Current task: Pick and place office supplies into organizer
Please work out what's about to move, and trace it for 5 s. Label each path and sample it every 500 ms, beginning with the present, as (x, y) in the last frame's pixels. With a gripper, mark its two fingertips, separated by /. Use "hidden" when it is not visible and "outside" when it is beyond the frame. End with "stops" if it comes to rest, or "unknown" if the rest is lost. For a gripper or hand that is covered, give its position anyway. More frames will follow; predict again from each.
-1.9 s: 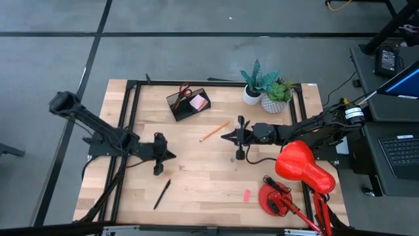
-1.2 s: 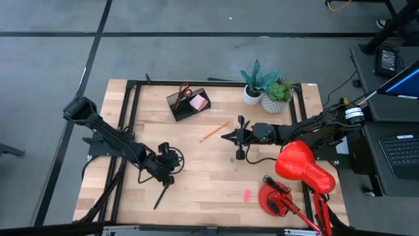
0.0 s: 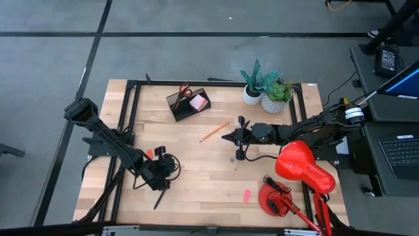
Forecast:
small metal clip: (181, 168) (181, 168) (181, 168) (181, 168) (181, 168) (181, 168) (181, 167) (181, 159) (182, 146) hidden hidden
robot's left gripper: (175, 167)/(176, 169) (176, 166)/(177, 172) (179, 166)/(180, 172) (179, 165)/(181, 171) (179, 165)/(180, 169) (179, 166)/(180, 169) (179, 166)/(180, 168) (180, 159)/(181, 161) (181, 140)/(182, 142) (179, 124)/(181, 125) (178, 115)/(179, 116)

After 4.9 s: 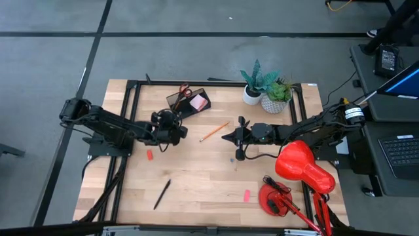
robot's left gripper: (178, 116)/(180, 117) (177, 114)/(179, 115) (180, 114)/(182, 114) (179, 113)/(181, 114) (178, 112)/(181, 113) (179, 113)/(183, 114) (186, 117)/(189, 119) (186, 126)/(187, 127) (188, 132)/(188, 132) (190, 135)/(190, 135) (183, 133)/(183, 133)
robot's right gripper: (222, 138)/(222, 138) (222, 138)/(222, 138) (222, 138)/(222, 138) (223, 138)/(223, 138) (223, 138)/(223, 138) (223, 138)/(223, 138) (223, 139)/(223, 139) (224, 140)/(224, 140) (225, 139)/(225, 139) (234, 135)/(234, 135) (243, 133)/(243, 129)

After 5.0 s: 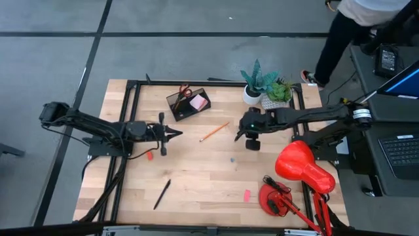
black pen: (242, 131) (242, 131) (242, 131) (242, 131) (241, 131) (237, 130) (233, 129) (227, 131) (217, 133) (208, 134) (206, 134)
robot's right gripper: (243, 133)/(243, 129) (245, 133)/(244, 126) (244, 134)/(242, 128) (246, 135)/(243, 129) (245, 137)/(244, 133) (245, 136)/(244, 135) (243, 135)/(243, 134) (234, 136)/(234, 135) (214, 135)/(214, 134) (203, 136)/(203, 135) (200, 135)/(200, 134)

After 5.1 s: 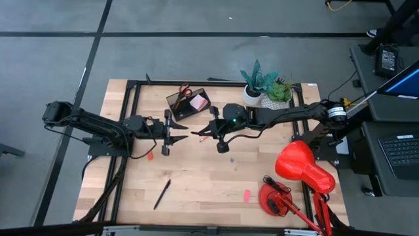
black pen: (206, 134) (206, 134) (206, 134) (205, 134) (201, 131) (180, 120) (169, 107) (169, 99) (171, 97) (173, 98) (175, 100)
robot's left gripper: (189, 129)/(188, 136) (199, 131)/(198, 138) (200, 132)/(200, 137) (200, 132)/(200, 133) (200, 131)/(199, 132) (189, 120)/(190, 121) (184, 107)/(185, 108) (178, 94)/(178, 94) (173, 91)/(174, 92) (175, 92)/(175, 93) (175, 94)/(177, 96)
robot's right gripper: (200, 135)/(199, 134) (200, 135)/(199, 134) (200, 135)/(199, 134) (200, 135)/(199, 133) (200, 133)/(199, 130) (205, 132)/(205, 129) (211, 133)/(211, 132) (212, 132)/(212, 132) (214, 131)/(214, 131) stops

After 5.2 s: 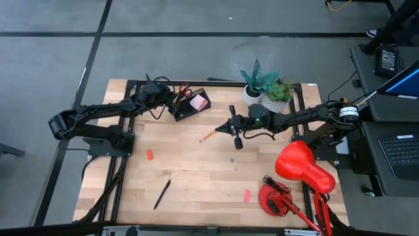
robot's left gripper: (175, 93)/(177, 95) (177, 90)/(179, 93) (182, 112)/(182, 112) (181, 132)/(181, 132) (181, 140)/(181, 140) (185, 145)/(185, 145) (186, 148)/(186, 148) (187, 161)/(187, 161) (188, 171)/(188, 171) (191, 170)/(191, 170) (192, 169)/(192, 169)
robot's right gripper: (215, 130)/(215, 130) (216, 131)/(216, 131) (216, 131)/(216, 131) (216, 133)/(216, 133) (217, 135)/(217, 134) (219, 139)/(219, 138) (221, 151)/(221, 151) (228, 172)/(228, 172) (239, 186)/(239, 185) (246, 197)/(246, 197) (249, 198)/(247, 196)

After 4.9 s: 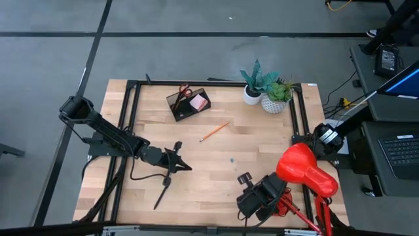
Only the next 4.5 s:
robot's left gripper: (192, 169)/(192, 169) (192, 169)/(192, 169) (192, 169)/(192, 169) (192, 169)/(192, 169) (192, 169)/(192, 170) (192, 169)/(192, 170) (192, 169)/(192, 170) (192, 169)/(192, 170) (195, 166)/(195, 168) (199, 151)/(199, 157)
robot's right gripper: (248, 199)/(248, 198) (249, 198)/(245, 192) (251, 199)/(244, 192) (252, 199)/(246, 193) (250, 198)/(246, 194) (248, 197)/(246, 194) (244, 199)/(243, 196) (241, 197)/(239, 194) (230, 184)/(229, 181) (219, 163)/(218, 160)

